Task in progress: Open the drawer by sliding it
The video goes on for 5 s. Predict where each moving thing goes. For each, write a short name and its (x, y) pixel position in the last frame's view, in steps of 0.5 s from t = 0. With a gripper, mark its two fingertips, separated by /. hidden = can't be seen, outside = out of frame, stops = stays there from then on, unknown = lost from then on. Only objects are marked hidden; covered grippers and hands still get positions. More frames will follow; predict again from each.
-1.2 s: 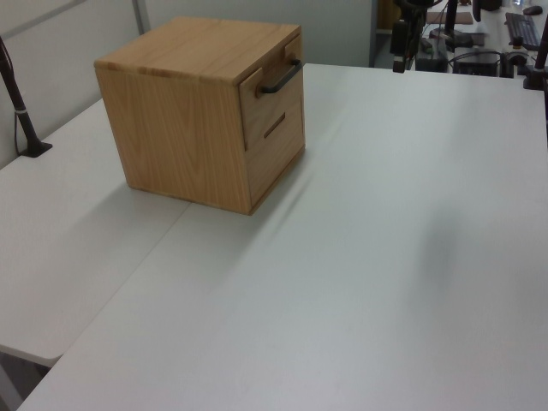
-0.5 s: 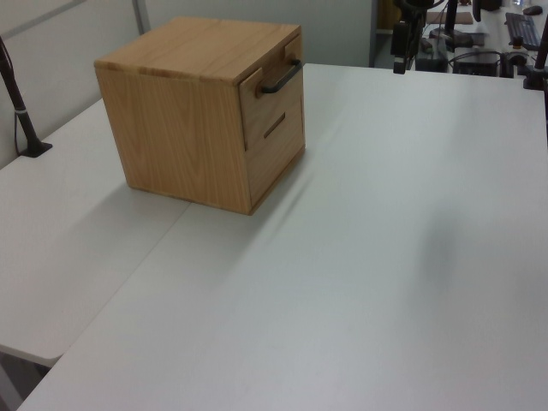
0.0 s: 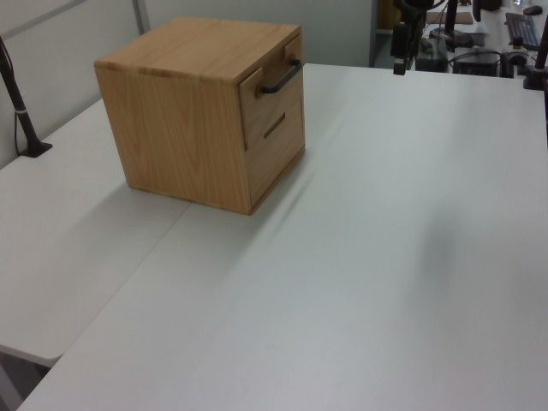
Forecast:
wooden drawer with black handle: (226, 89) (226, 89) (226, 89) (226, 89) (226, 89) (226, 89) (241, 91) (272, 96) (301, 101) (315, 103) (325, 105)
black robot gripper: (399, 74)/(408, 69) (381, 80)/(399, 69) (329, 58)/(365, 64) (306, 51)/(320, 59) (295, 63)/(304, 71) (289, 71)/(296, 79) (305, 75)/(311, 81) (337, 80)/(344, 85) (368, 84)/(376, 89) (379, 77)/(403, 81) (389, 67)/(426, 72)

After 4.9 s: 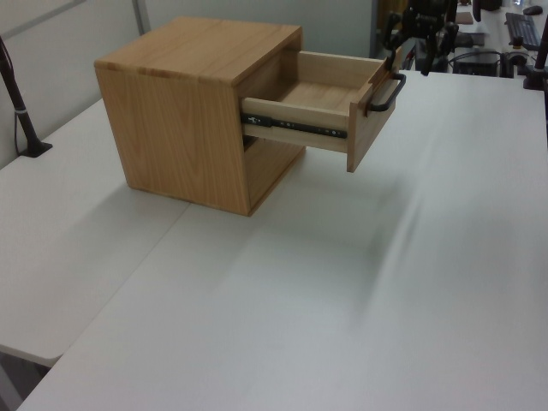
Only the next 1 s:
black robot gripper: (388, 69)/(425, 74) (393, 58)/(434, 60) (396, 62)/(417, 51)

